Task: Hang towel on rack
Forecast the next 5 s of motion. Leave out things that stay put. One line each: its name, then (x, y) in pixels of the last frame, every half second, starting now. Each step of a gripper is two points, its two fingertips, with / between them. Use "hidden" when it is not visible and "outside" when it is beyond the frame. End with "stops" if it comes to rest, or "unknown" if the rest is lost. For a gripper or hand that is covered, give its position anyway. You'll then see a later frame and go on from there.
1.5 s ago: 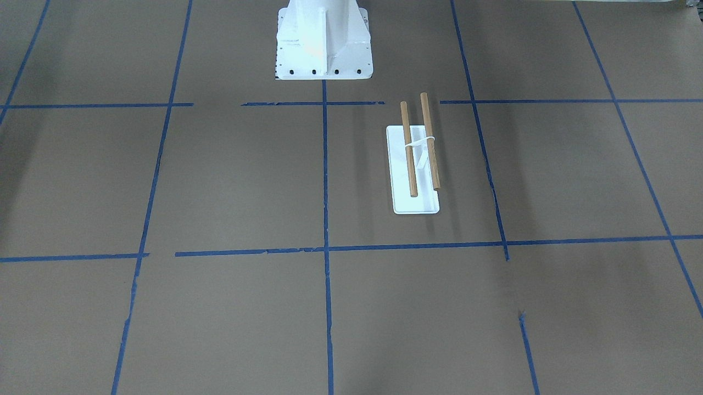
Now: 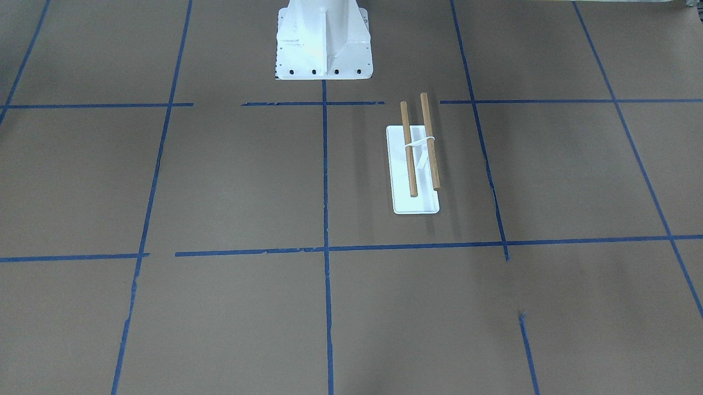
purple towel: hidden hidden hidden hidden hidden hidden hidden (11, 285) (112, 245) (201, 208) (230, 190)
robot's left gripper: outside outside outside outside outside outside outside outside (660, 198)/(644, 188) (528, 195)/(512, 186) (429, 176)/(405, 167)
robot's right gripper: outside outside outside outside outside outside outside outside (102, 247)/(95, 249) (207, 194)/(201, 195) (257, 166)/(252, 168)

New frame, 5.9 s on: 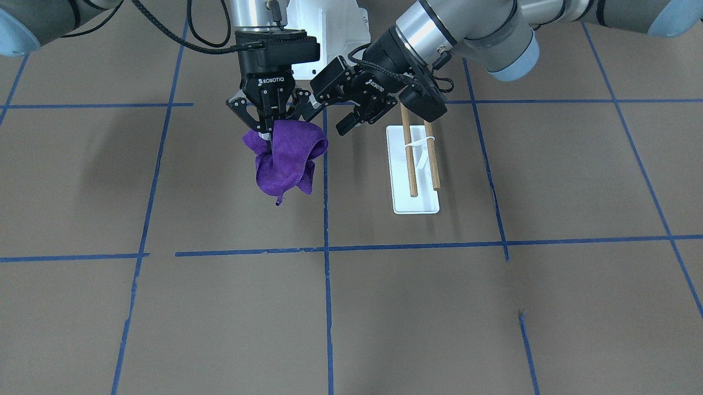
purple towel: (286, 157) (289, 150) (293, 143) (296, 136) (310, 144) (324, 152) (331, 152) (331, 143) (334, 130) (346, 122) (363, 126)
robot's left gripper: (337, 132)/(304, 118) (334, 132)/(302, 119) (327, 133)/(304, 123) (317, 123)/(315, 122) (323, 122)/(322, 122) (328, 122)/(327, 122) (329, 117)/(328, 117) (327, 106)/(326, 105) (325, 94)/(324, 93) (363, 97)/(362, 97) (374, 108)/(374, 108)
robot's right gripper: (278, 154)/(273, 155) (286, 142)/(281, 144) (291, 134)/(286, 135) (289, 133)/(285, 134) (292, 124)/(277, 128) (299, 109)/(255, 120) (260, 93)/(210, 104) (177, 100)/(120, 112) (87, 114)/(21, 129) (7, 124)/outside outside

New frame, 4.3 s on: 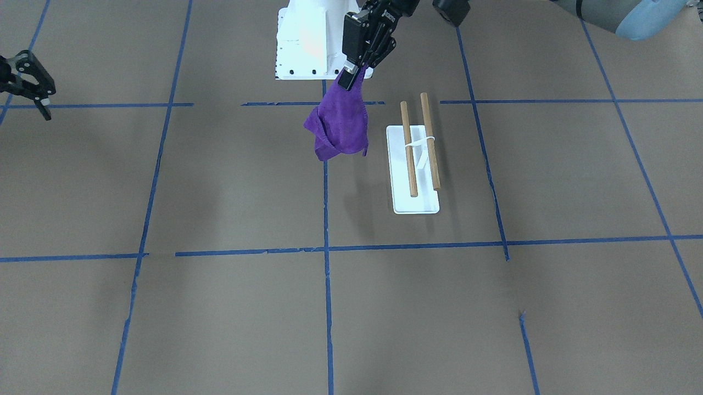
purple towel: (338, 121) (356, 124) (373, 128) (401, 131) (424, 135) (426, 142) stops
robot's left gripper: (344, 90)/(343, 89) (376, 107)/(376, 107) (374, 107)/(374, 107) (423, 106)/(423, 107) (459, 121)/(459, 122) (468, 142)/(468, 142) (477, 142)/(474, 154) (509, 140)/(494, 160) (566, 155)/(535, 172) (641, 170)/(598, 178) outside/(671, 164)
robot's right gripper: (41, 120)/outside outside outside outside outside outside outside outside outside outside outside

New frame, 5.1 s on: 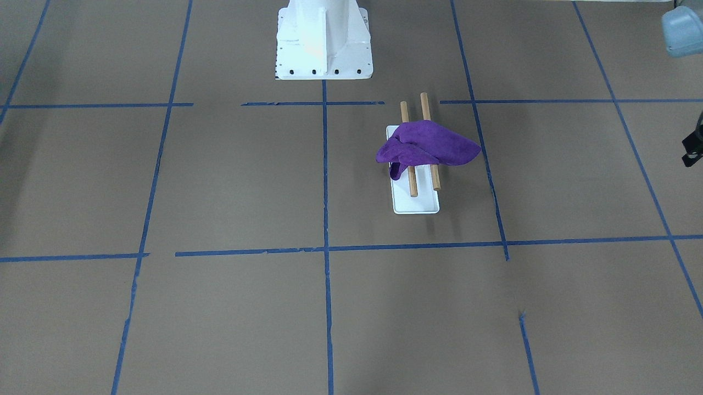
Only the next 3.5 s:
robot's left gripper: outside/(688, 162) outside outside outside outside stops

